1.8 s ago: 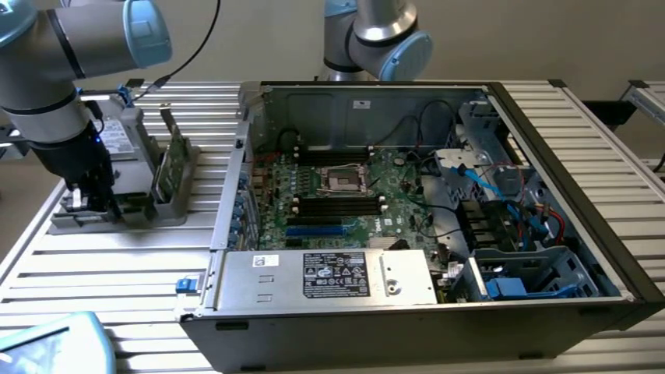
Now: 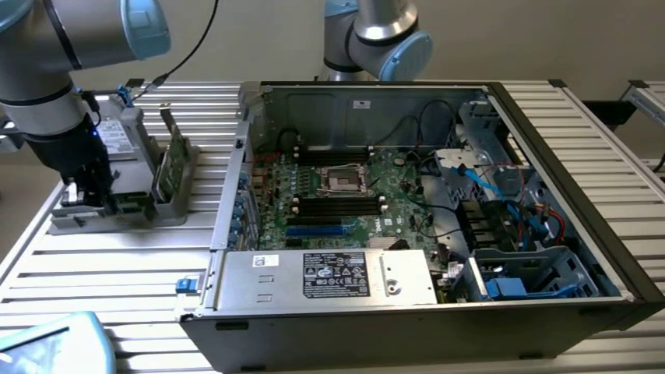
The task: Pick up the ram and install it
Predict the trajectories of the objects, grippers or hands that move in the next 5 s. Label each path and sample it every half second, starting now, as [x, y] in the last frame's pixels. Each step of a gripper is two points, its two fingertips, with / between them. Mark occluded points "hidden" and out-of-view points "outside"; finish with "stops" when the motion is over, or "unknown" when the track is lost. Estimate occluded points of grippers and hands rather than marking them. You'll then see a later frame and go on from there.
green RAM stick: [99, 212] [99, 211] [99, 211] [99, 210] [97, 208] [95, 206] [93, 204] [89, 200] [79, 190] [75, 180] [74, 169]
gripper: [108, 210]/[108, 212] [108, 209]/[107, 211] [108, 209]/[107, 211] [108, 208]/[107, 210] [107, 207]/[106, 209] [107, 207]/[106, 209] [105, 205]/[105, 207] [99, 199]/[99, 201] [92, 190]/[92, 192] [90, 179]/[89, 181] [89, 168]/[89, 170]

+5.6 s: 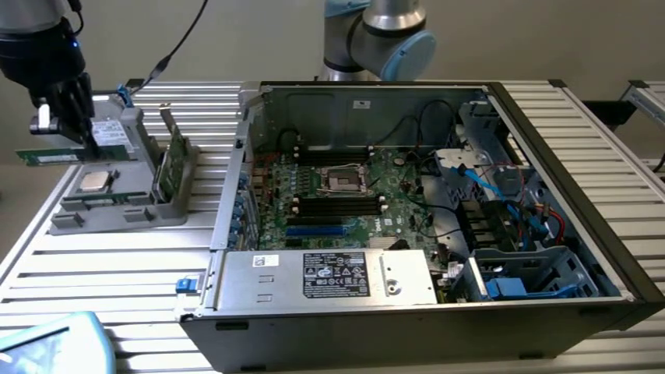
green RAM stick: [73, 155] [76, 145] [82, 134] [90, 126] [100, 121] [115, 115] [132, 110] [149, 106] [166, 105] [184, 104] [204, 104]
gripper: [90, 154]/[89, 156] [94, 145]/[93, 147] [100, 135]/[99, 137] [107, 125]/[106, 127] [119, 119]/[119, 121] [134, 114]/[134, 116] [151, 109]/[150, 111] [168, 105]/[167, 107] [185, 104]/[185, 106] [203, 103]/[203, 105] [222, 102]/[222, 104]

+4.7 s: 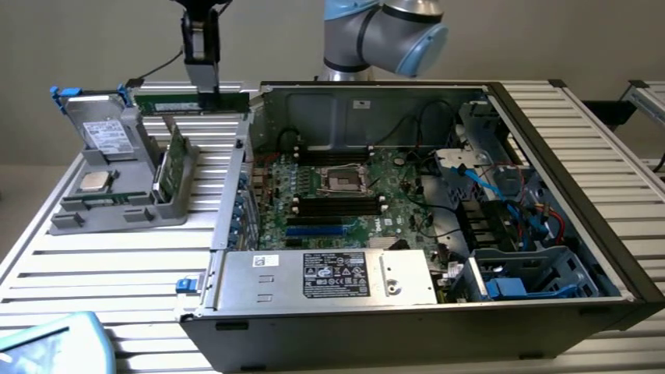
green RAM stick: [192, 104] [212, 103] [231, 102] [249, 101] [265, 100] [271, 98] [285, 97] [303, 94] [317, 91] [325, 89] [326, 88]
gripper: [211, 103]/[211, 105] [230, 102]/[230, 104] [249, 101]/[249, 103] [267, 100]/[267, 102] [282, 99]/[282, 101] [287, 98]/[287, 100] [300, 96]/[300, 98] [317, 94]/[318, 95] [335, 90]/[336, 92] [340, 88]/[340, 90] [341, 88]/[341, 90]

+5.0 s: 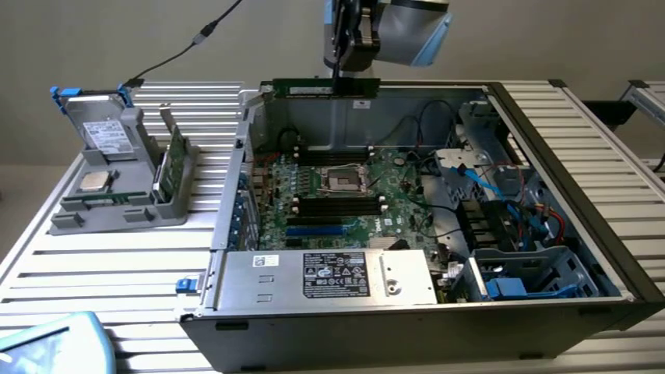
green RAM stick: [326, 88] [328, 88] [331, 87] [344, 87] [349, 90] [349, 94] [349, 99] [347, 104] [344, 111] [342, 116] [342, 118]
gripper: [341, 88]/[341, 90] [342, 87]/[342, 89] [346, 87]/[346, 89] [362, 87]/[362, 89] [363, 89]/[363, 91] [363, 95]/[363, 96] [363, 99]/[363, 101] [360, 105]/[360, 106] [358, 110]/[358, 112] [355, 116]/[356, 118] [355, 117]/[356, 119]

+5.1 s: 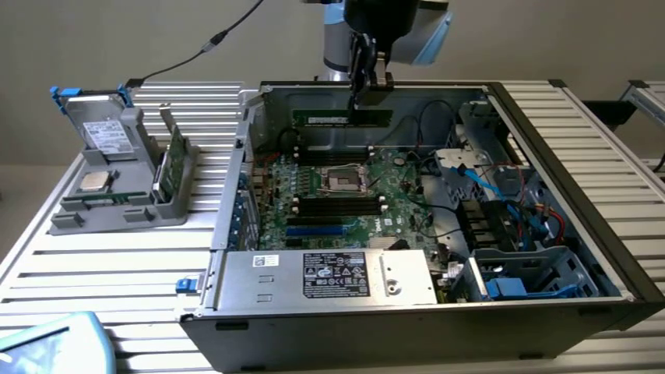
green RAM stick: [342, 118] [342, 118] [342, 118] [343, 118] [342, 124] [342, 129] [342, 134] [341, 139] [341, 143] [342, 149] [343, 154]
gripper: [355, 117]/[356, 119] [355, 117]/[356, 119] [356, 117]/[356, 119] [356, 117]/[356, 119] [355, 122]/[356, 124] [355, 128]/[355, 130] [354, 133]/[355, 135] [354, 138]/[354, 140] [353, 143]/[354, 145] [353, 148]/[354, 150] [354, 153]/[355, 154]

